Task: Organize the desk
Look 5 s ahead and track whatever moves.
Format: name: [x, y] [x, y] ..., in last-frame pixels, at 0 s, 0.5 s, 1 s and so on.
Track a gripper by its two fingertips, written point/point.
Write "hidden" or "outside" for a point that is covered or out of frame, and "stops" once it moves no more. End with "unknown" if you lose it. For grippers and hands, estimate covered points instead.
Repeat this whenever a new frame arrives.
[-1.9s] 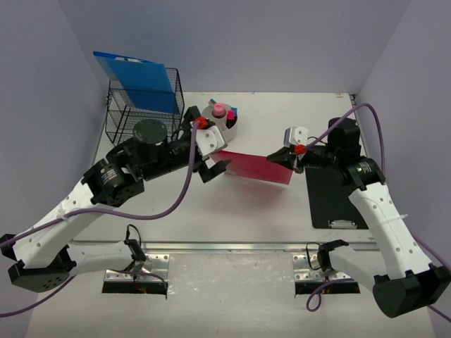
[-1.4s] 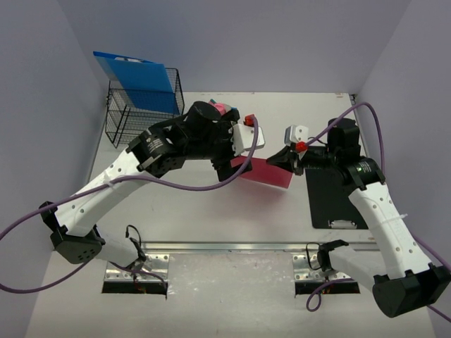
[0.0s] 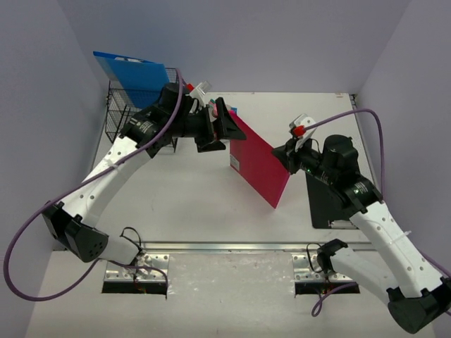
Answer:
red folder: [258, 160] [240, 167] [240, 173] [235, 178] [231, 181] [228, 185] [221, 186] [215, 192] [212, 185] [200, 162] [163, 120]
robot's left gripper: [226, 145]/[244, 138] [225, 164]/[243, 153] [224, 170]/[229, 167] [217, 176]/[217, 176] [210, 164]/[210, 164] [210, 178]/[210, 178] [215, 172]/[215, 172] [220, 165]/[219, 179] [223, 178]/[223, 178] [209, 166]/[209, 166] [175, 123]/[175, 123]
robot's right gripper: [271, 151]/[271, 151] [242, 165]/[242, 165] [227, 178]/[227, 178] [214, 200]/[221, 183] [239, 179]/[250, 154] [247, 180]/[253, 152] [239, 182]/[239, 180] [239, 183]/[239, 183] [240, 182]/[240, 182] [242, 188]/[249, 160] [246, 175]/[257, 147]

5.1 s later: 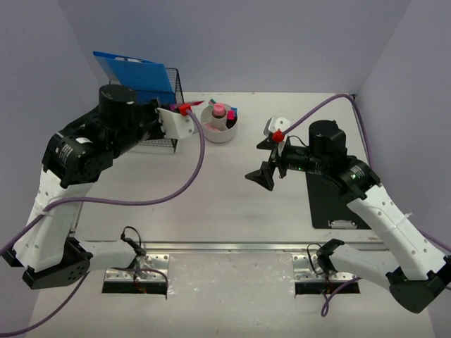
red folder: [154, 111] [106, 77] [120, 88] [132, 96] [136, 92] [140, 91] [142, 95] [144, 93] [148, 92] stops
blue folder: [139, 82] [139, 82] [139, 82] [139, 82] [141, 81] [144, 79] [146, 77] [147, 76] stops
black wire rack: [144, 110] [144, 110] [144, 110] [145, 110] [145, 109] [148, 107] [150, 105] [152, 104] [156, 100] stops
robot's left gripper: [157, 108]/[157, 108] [106, 76]/[106, 76] [122, 89]/[122, 89] [134, 90]/[134, 90] [136, 82]/[136, 82] [139, 84]/[139, 84] [142, 97]/[142, 97] [145, 94]/[145, 94] [148, 92]/[148, 92] [146, 94]/[146, 94] [144, 70]/[152, 89]

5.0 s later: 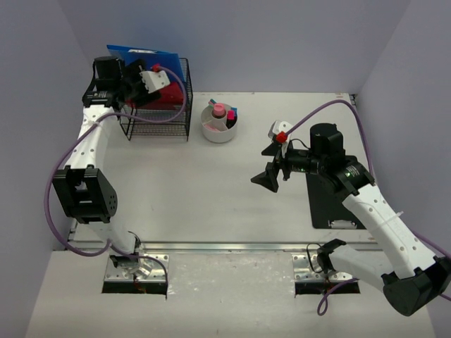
red folder: [150, 94] [150, 85] [150, 77] stops
robot's left gripper: [144, 71]/[152, 90] [134, 50]/[149, 67] [136, 40]/[155, 52] [138, 47]/[160, 58] [121, 18]/[150, 31] [132, 67]/[157, 81] [152, 110]/[170, 127] [171, 116]/[186, 134] [174, 110]/[191, 129] [177, 110]/[194, 128] [177, 108]/[194, 127]
robot's right gripper: [251, 178]/[261, 154] [252, 179]/[261, 155] [252, 180]/[261, 156] [252, 181]/[262, 157] [256, 176]/[269, 155] [293, 172]/[302, 168] [319, 208]/[323, 200] [335, 225]/[337, 216] [334, 229]/[334, 220] [334, 228]/[334, 220] [331, 220]/[331, 215]

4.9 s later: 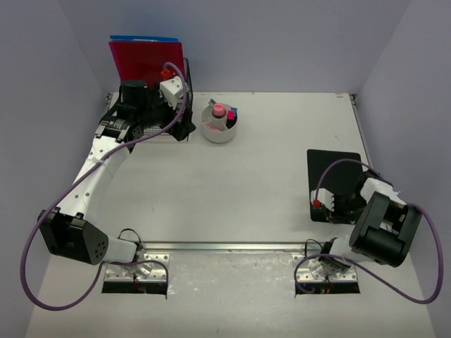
black clipboard: [338, 187] [315, 167] [304, 159] [297, 160] [298, 156] [297, 158] [295, 159] [292, 161] [278, 161] [250, 145] [178, 123]
robot's left gripper: [177, 108]/[194, 127] [176, 114]/[194, 133] [189, 131]/[204, 148] [230, 141]/[245, 154] [254, 157]/[273, 162] [261, 161]/[281, 164] [268, 160]/[286, 161] [275, 165]/[276, 165] [244, 170]/[245, 170] [207, 145]/[208, 146] [157, 120]/[157, 122]
robot's right gripper: [331, 221]/[331, 216] [307, 195]/[307, 191] [290, 170]/[291, 167] [281, 156]/[282, 155] [282, 142]/[284, 143] [277, 143]/[278, 144] [274, 146]/[275, 147] [272, 149]/[272, 149] [278, 137]/[284, 138] [306, 124]/[311, 121] [305, 127]/[310, 123]

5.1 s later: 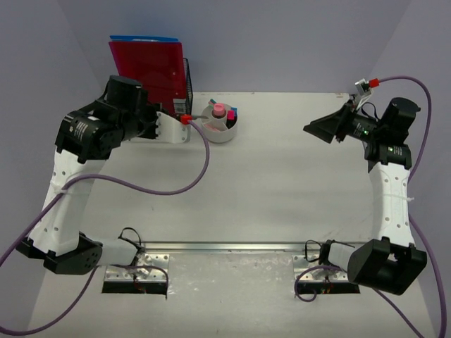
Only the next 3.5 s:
black clipboard: [163, 119] [137, 110] [142, 111] [149, 111] [152, 107] [155, 99] [158, 94] [159, 95]
robot's left gripper: [146, 112]/[146, 113] [124, 98]/[124, 99] [133, 104]/[132, 105] [133, 107]/[133, 108] [141, 98]/[141, 108] [141, 64]/[150, 90] [133, 42]/[153, 62] [130, 39]/[158, 53]

